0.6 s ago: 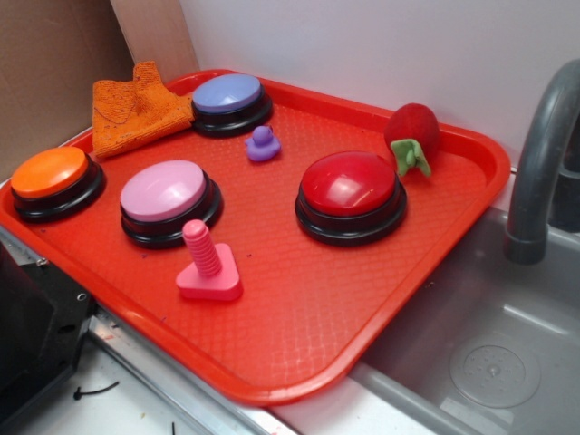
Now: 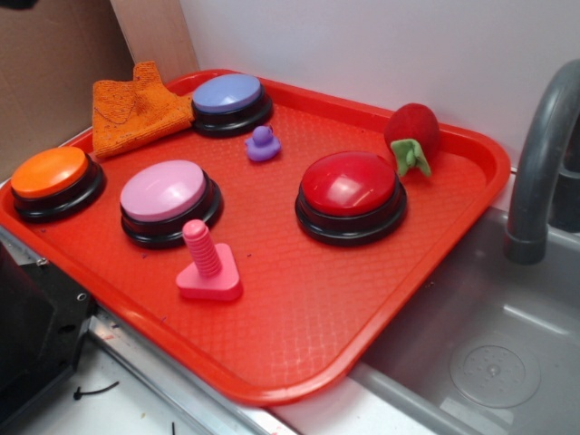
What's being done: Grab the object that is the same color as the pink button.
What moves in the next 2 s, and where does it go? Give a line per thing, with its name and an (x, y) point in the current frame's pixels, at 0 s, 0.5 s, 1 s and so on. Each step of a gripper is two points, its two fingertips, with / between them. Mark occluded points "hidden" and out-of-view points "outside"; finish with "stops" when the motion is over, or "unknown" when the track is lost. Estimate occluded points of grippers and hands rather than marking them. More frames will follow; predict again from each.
robot's right gripper: outside/(31, 0) (31, 69)/(102, 63) (110, 155)/(189, 139) (170, 229)/(250, 226) (196, 265)/(257, 267)

